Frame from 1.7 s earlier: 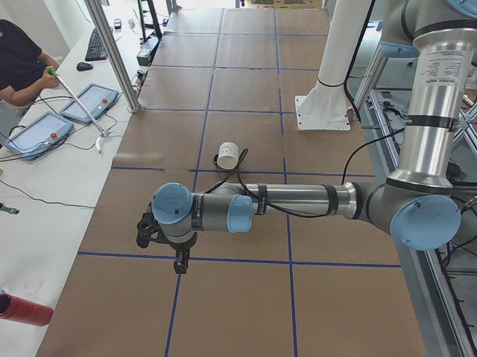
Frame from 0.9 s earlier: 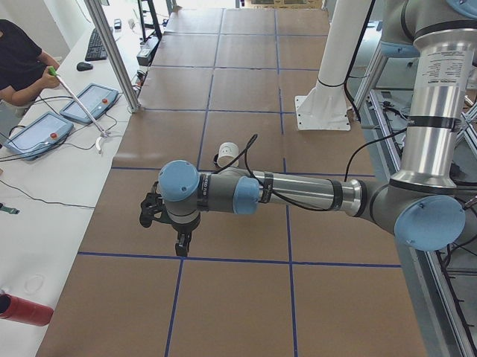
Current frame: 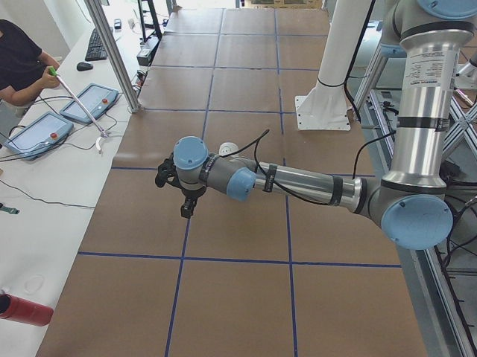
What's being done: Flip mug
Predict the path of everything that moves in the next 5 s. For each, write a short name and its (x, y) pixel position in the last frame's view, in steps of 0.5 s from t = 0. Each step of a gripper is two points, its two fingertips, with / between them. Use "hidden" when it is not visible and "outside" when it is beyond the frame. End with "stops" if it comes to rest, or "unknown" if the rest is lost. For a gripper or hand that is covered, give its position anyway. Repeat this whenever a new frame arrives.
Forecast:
white mug with black handle: (227, 155) (227, 155) (227, 155) (227, 155) (227, 155) (227, 155) (227, 155) (228, 155) (228, 154) (227, 147) (225, 132)
robot's left gripper: (191, 213)/(200, 190) (203, 198)/(208, 175) (211, 191)/(213, 168) (216, 180)/(213, 159) (219, 168)/(214, 148) (221, 164)/(216, 145) (226, 161)/(222, 143) (229, 158)/(225, 142) (228, 148)/(227, 146) (229, 140)/(229, 139) (226, 126)/(226, 125)

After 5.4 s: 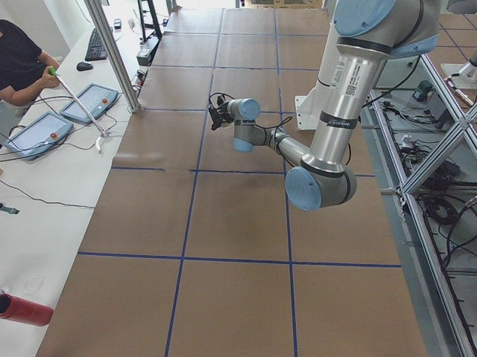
white mug with black handle: (223, 118) (224, 109) (225, 99) (230, 102) (236, 106) stops
robot's left gripper: (218, 110)/(218, 109) (214, 99)/(213, 98) (219, 99)/(219, 98) (226, 100)/(226, 99) (231, 103)/(231, 102) (233, 104)/(230, 101) (235, 100)/(228, 92) (225, 96)/(220, 85) (205, 115)/(205, 102) (185, 155)/(191, 138) (194, 215)/(205, 194)

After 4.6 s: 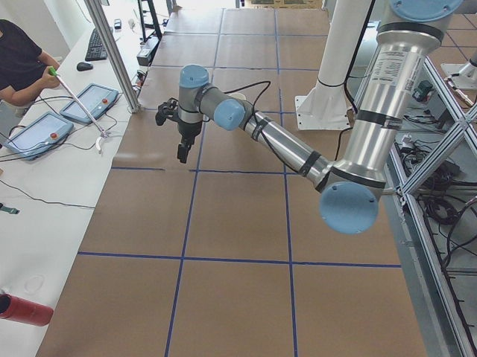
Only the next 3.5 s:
robot's left gripper: (184, 163)/(191, 146) (197, 224)/(208, 202) (219, 266)/(228, 239) (215, 265)/(223, 237) (214, 261)/(220, 232) (213, 258)/(218, 230) (212, 260)/(217, 231) (216, 261)/(221, 233)

